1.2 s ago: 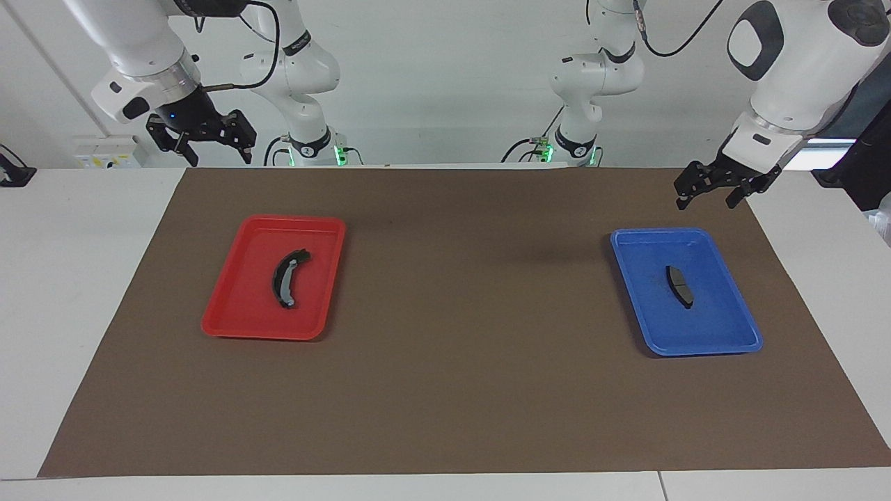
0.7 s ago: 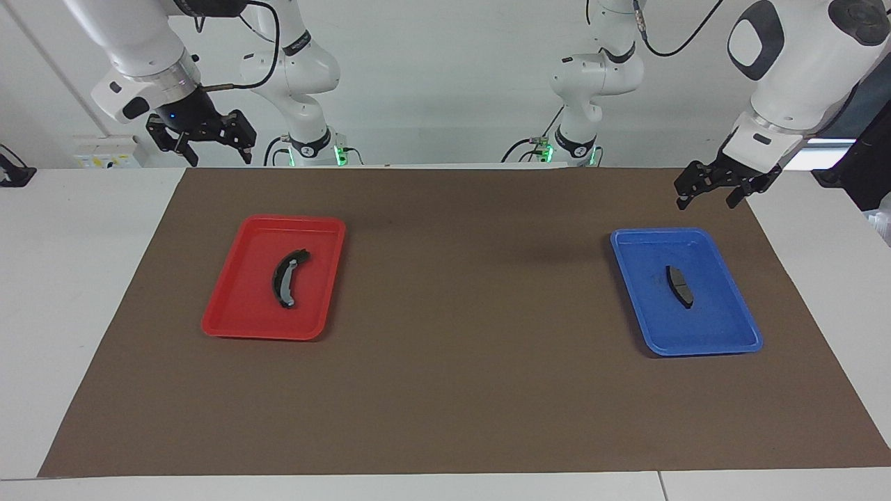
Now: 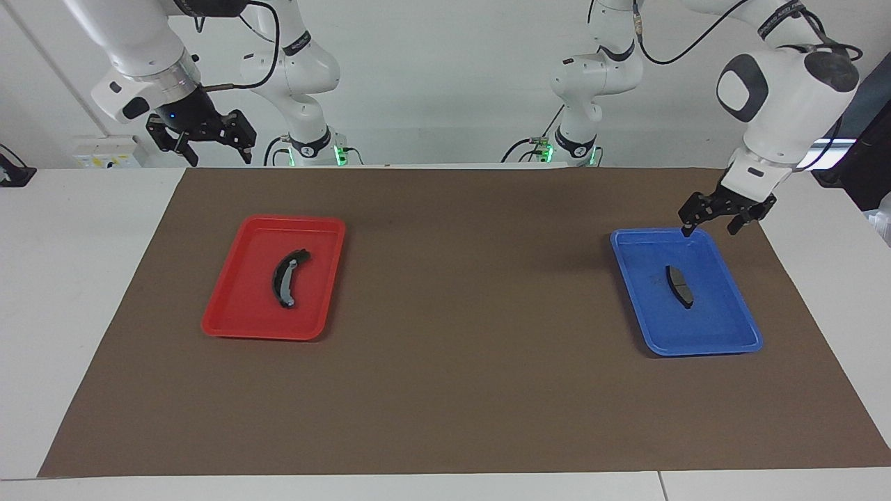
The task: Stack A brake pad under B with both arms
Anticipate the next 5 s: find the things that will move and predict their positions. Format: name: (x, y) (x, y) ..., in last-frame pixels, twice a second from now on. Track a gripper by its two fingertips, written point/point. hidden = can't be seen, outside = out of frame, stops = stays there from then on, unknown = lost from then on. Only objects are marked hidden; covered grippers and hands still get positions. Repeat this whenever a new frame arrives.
small dark brake pad: (679, 285) (679, 285) (679, 285) (679, 285) (635, 280) (540, 279) (488, 286) (477, 294) stops
curved black and grey brake shoe: (287, 278) (287, 278) (287, 278) (287, 278) (287, 278) (287, 278) (287, 278) (284, 275) (279, 267) (386, 257) (476, 275)
robot's left gripper: (691, 232)/(734, 229) (667, 275)/(702, 272) (667, 283)/(699, 279) (673, 286)/(688, 284) (639, 276)/(654, 275) (521, 272)/(536, 272) (474, 288)/(488, 287) (467, 293)/(488, 293) (517, 291)/(556, 288) (639, 265)/(681, 261) (708, 210)/(753, 205)
robot's right gripper: (197, 162)/(247, 160) (197, 173)/(247, 171) (234, 229)/(279, 225) (246, 274)/(286, 272) (253, 279)/(290, 277) (264, 279)/(297, 278) (274, 281)/(290, 280) (266, 277)/(284, 276) (262, 265)/(281, 264) (371, 256)/(390, 253) (465, 281)/(482, 277)

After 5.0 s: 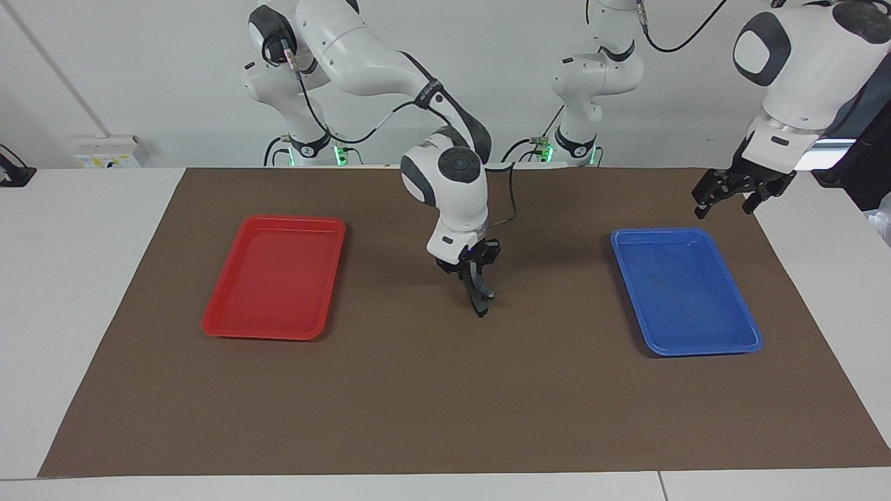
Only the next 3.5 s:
robot's right gripper: (461, 278)/(477, 274) (464, 292)/(481, 288) (462, 294)/(479, 291) (463, 295)/(479, 291) (436, 288)/(475, 281) (275, 225)/(323, 230) (173, 162)/(224, 167) (162, 166)/(210, 172)

